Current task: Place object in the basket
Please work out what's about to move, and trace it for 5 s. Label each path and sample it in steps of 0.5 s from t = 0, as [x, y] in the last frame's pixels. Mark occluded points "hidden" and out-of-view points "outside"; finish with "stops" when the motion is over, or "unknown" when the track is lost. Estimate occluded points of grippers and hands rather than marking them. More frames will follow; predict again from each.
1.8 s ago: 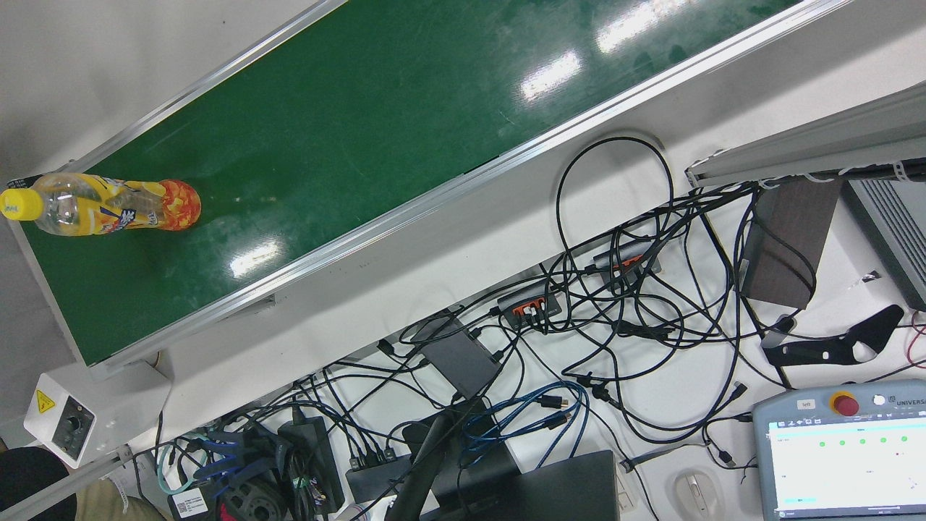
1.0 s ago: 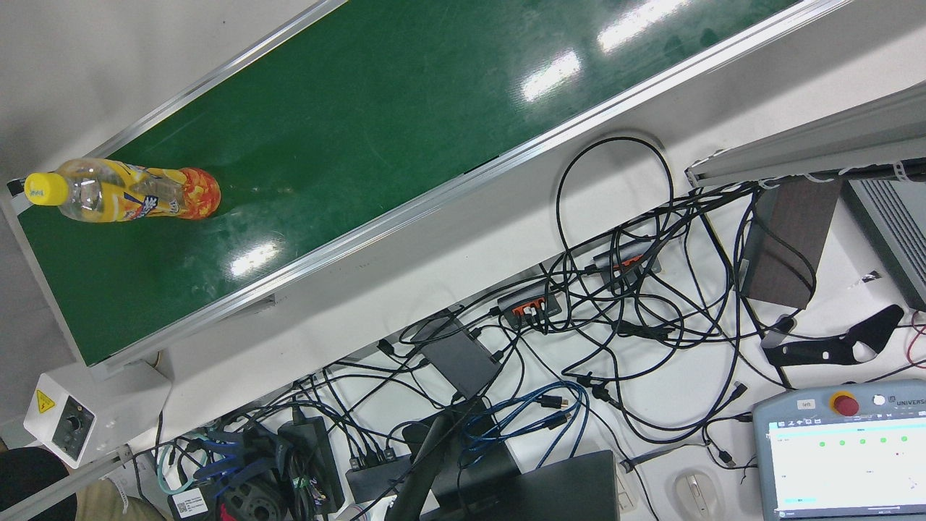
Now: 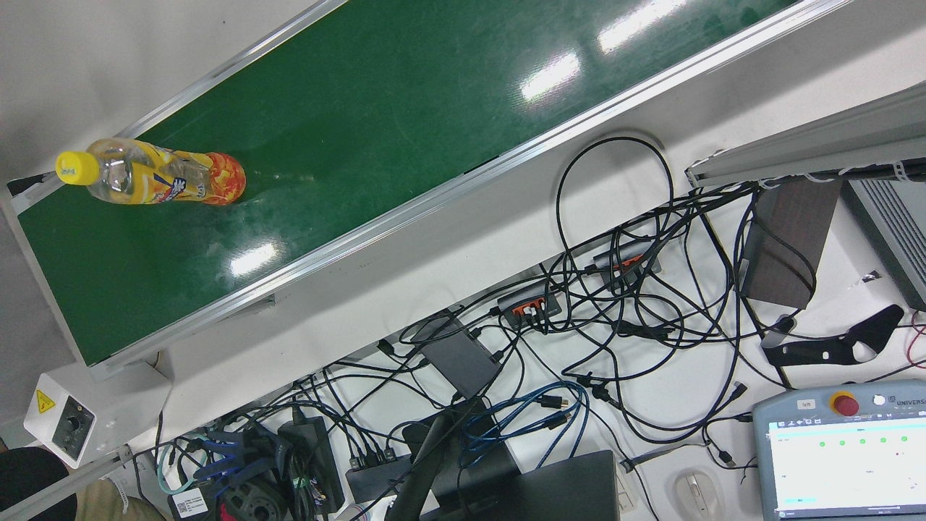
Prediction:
plastic bottle with yellow cap and label: [161, 174] [176, 164] [191, 154] [207, 144] [224, 133] [240, 124] [257, 114] [274, 103] [292, 92] [310, 81] [329, 69]

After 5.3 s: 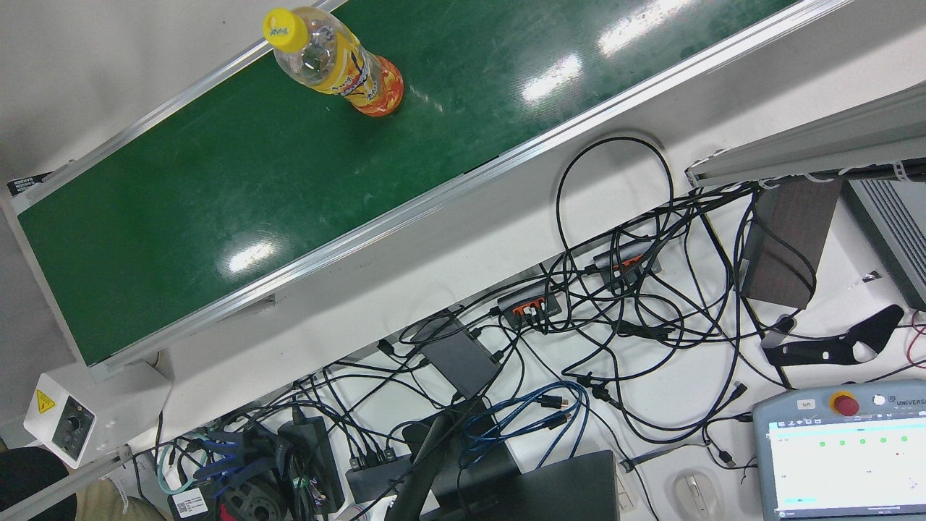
plastic bottle with yellow cap and label: [340, 62] [358, 51] [379, 39] [400, 26] [419, 15] [439, 6] [460, 0] [482, 0] [504, 0] [527, 0] hidden

